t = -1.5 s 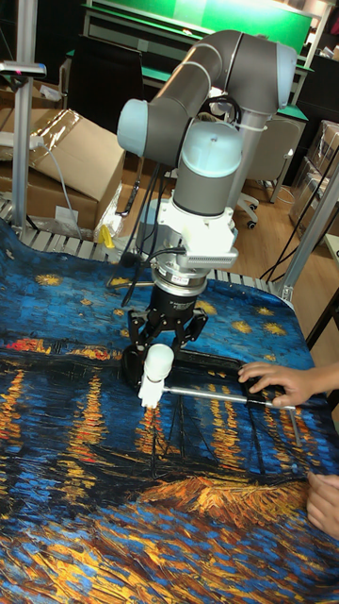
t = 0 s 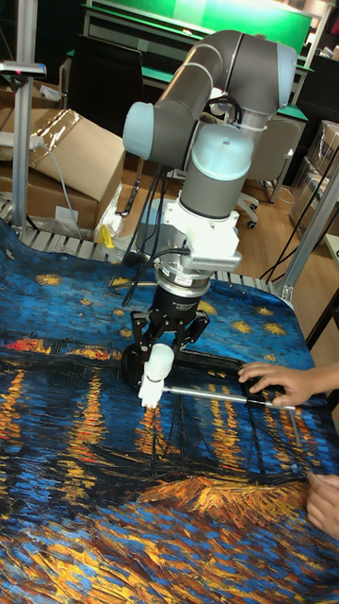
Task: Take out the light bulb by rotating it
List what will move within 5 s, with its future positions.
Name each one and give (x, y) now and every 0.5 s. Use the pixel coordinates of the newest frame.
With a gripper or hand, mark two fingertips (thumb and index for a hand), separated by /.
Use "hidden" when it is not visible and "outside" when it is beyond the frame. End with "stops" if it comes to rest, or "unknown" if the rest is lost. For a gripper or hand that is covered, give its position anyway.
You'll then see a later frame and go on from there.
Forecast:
white light bulb: (158, 363) (159, 362) (159, 362) (158, 363) (157, 365) (159, 368) (161, 371) (162, 372) (162, 371) (162, 369) (162, 367)
white bulb socket: (151, 392) (151, 392) (151, 392) (151, 392) (151, 394) (152, 397) (154, 400) (154, 401) (155, 400) (155, 398) (155, 397)
robot gripper: (142, 364)/(173, 361) (145, 364)/(171, 358) (148, 364)/(170, 354) (149, 365)/(168, 353) (149, 367)/(166, 353) (146, 368)/(164, 353) (144, 370)/(162, 353) (139, 369)/(162, 350) (135, 368)/(164, 348) (136, 366)/(169, 353) (137, 363)/(175, 357)
hand on the left: (273, 403)/(239, 381) (273, 403)/(239, 381) (273, 403)/(239, 381) (273, 403)/(239, 381) (273, 403)/(238, 381) (273, 404)/(239, 382) (274, 404)/(240, 383) (274, 404)/(240, 383) (274, 403)/(241, 383) (271, 400)/(242, 383) (268, 398)/(242, 383)

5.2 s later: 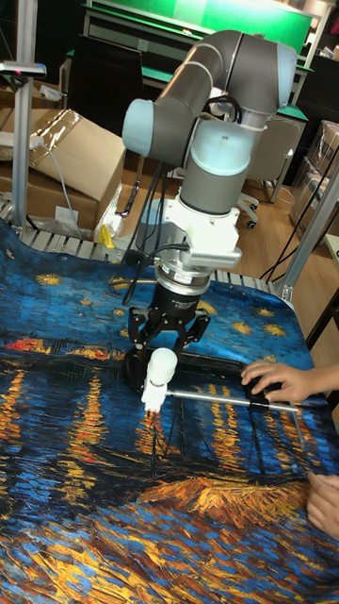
robot gripper: (137, 362)/(177, 358) (140, 363)/(178, 361) (142, 364)/(178, 363) (145, 364)/(177, 364) (146, 364)/(177, 363) (147, 365)/(178, 362) (148, 366)/(178, 361) (150, 366)/(176, 359) (151, 367)/(174, 357) (153, 367)/(172, 355) (153, 369)/(170, 356)

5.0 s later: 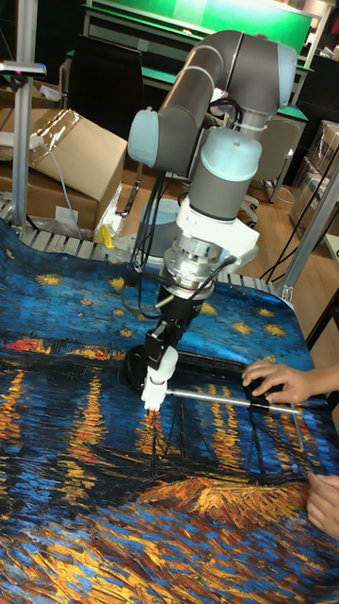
white light bulb: (162, 365) (163, 368) (163, 371) (164, 373) (164, 374) (165, 374) (165, 372) (164, 371) (164, 369) (164, 366) (163, 364)
white bulb socket: (154, 395) (155, 398) (156, 401) (156, 403) (156, 404) (157, 404) (157, 402) (157, 401) (157, 399) (156, 396) (156, 393)
robot gripper: (153, 369)/(170, 356) (155, 373)/(170, 357) (156, 376)/(170, 359) (155, 378)/(169, 359) (153, 380)/(167, 360) (150, 380)/(166, 359) (145, 372)/(165, 354) (139, 365)/(165, 349) (137, 360)/(166, 347) (141, 359)/(173, 351) (145, 358)/(180, 356)

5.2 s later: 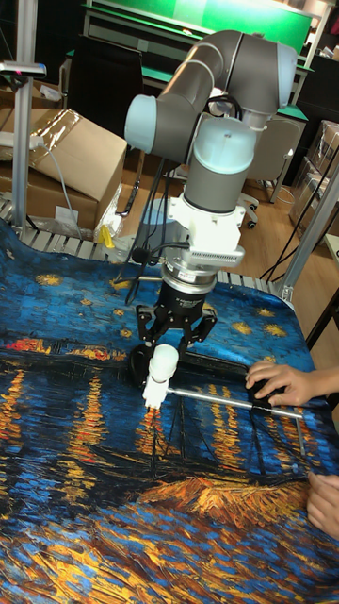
white light bulb: (163, 364) (164, 363) (164, 363) (164, 364) (164, 364) (165, 364) (162, 362) (159, 360) (158, 360) (159, 367) (160, 374)
white bulb socket: (156, 393) (156, 393) (156, 393) (156, 393) (156, 393) (156, 394) (154, 392) (153, 390) (152, 390) (153, 398) (154, 405)
black C-clamp: (216, 383) (216, 383) (216, 383) (216, 383) (216, 383) (216, 383) (214, 382) (212, 381) (211, 381) (210, 384) (209, 387)
robot gripper: (146, 358)/(182, 357) (148, 359)/(180, 360) (149, 361)/(180, 362) (150, 362)/(179, 362) (151, 363)/(179, 360) (153, 365)/(179, 359) (151, 363)/(175, 355) (149, 361)/(171, 352) (148, 361)/(168, 350) (151, 368)/(168, 355) (155, 375)/(167, 360)
hand on the left: (269, 401)/(247, 387) (269, 401)/(247, 387) (269, 401)/(247, 387) (269, 401)/(247, 387) (269, 401)/(247, 387) (269, 401)/(247, 387) (268, 399)/(246, 386) (267, 397)/(244, 384) (266, 396)/(242, 383) (265, 397)/(242, 385) (264, 397)/(241, 386)

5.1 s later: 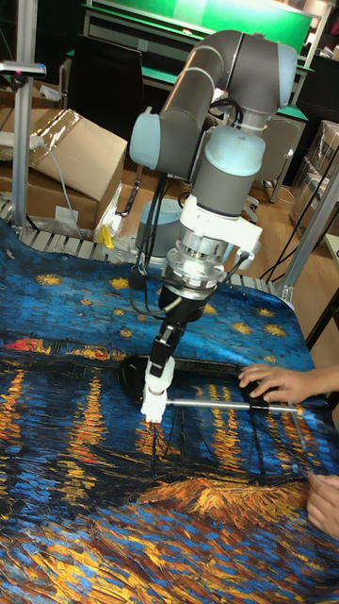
white light bulb: (160, 375) (162, 375) (163, 374) (164, 372) (164, 367) (165, 363) (165, 361) (165, 361) (165, 364) (166, 366) (164, 368)
white bulb socket: (154, 406) (155, 405) (156, 404) (157, 402) (157, 397) (156, 393) (156, 391) (156, 391) (157, 394) (157, 397) (157, 399)
black C-clamp: (209, 387) (211, 387) (212, 387) (214, 387) (215, 386) (217, 385) (217, 384) (217, 384) (216, 385) stops
robot gripper: (155, 376)/(167, 361) (148, 373)/(166, 356) (141, 370)/(165, 351) (139, 367)/(166, 350) (142, 365)/(172, 354) (146, 363)/(178, 359) (148, 362)/(180, 361) (149, 362)/(180, 361) (152, 366)/(179, 361) (155, 369)/(179, 360) (155, 372)/(175, 359)
hand on the left: (264, 398)/(240, 386) (266, 399)/(243, 387) (268, 400)/(245, 388) (269, 402)/(246, 389) stops

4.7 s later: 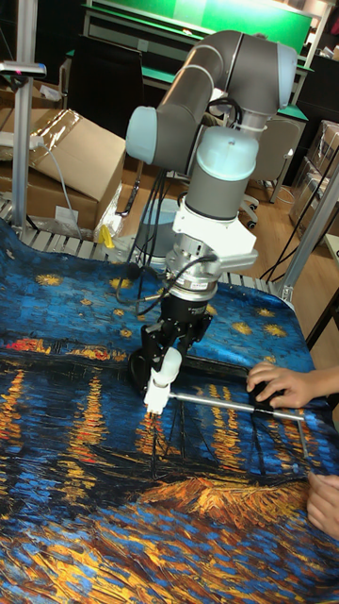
white light bulb: (166, 367) (162, 368) (162, 372) (163, 375) (166, 378) (166, 371) (165, 360) stops
white bulb socket: (157, 398) (156, 399) (156, 403) (157, 409) (158, 410) (157, 401) (156, 389) stops
robot gripper: (156, 370)/(179, 360) (154, 372)/(172, 359) (155, 376)/(170, 361) (157, 380)/(170, 364) (153, 386)/(167, 365) (149, 382)/(172, 362) (145, 373)/(180, 358) (145, 368)/(181, 361) (146, 364)/(181, 363) (148, 361)/(180, 363) (151, 364)/(180, 363)

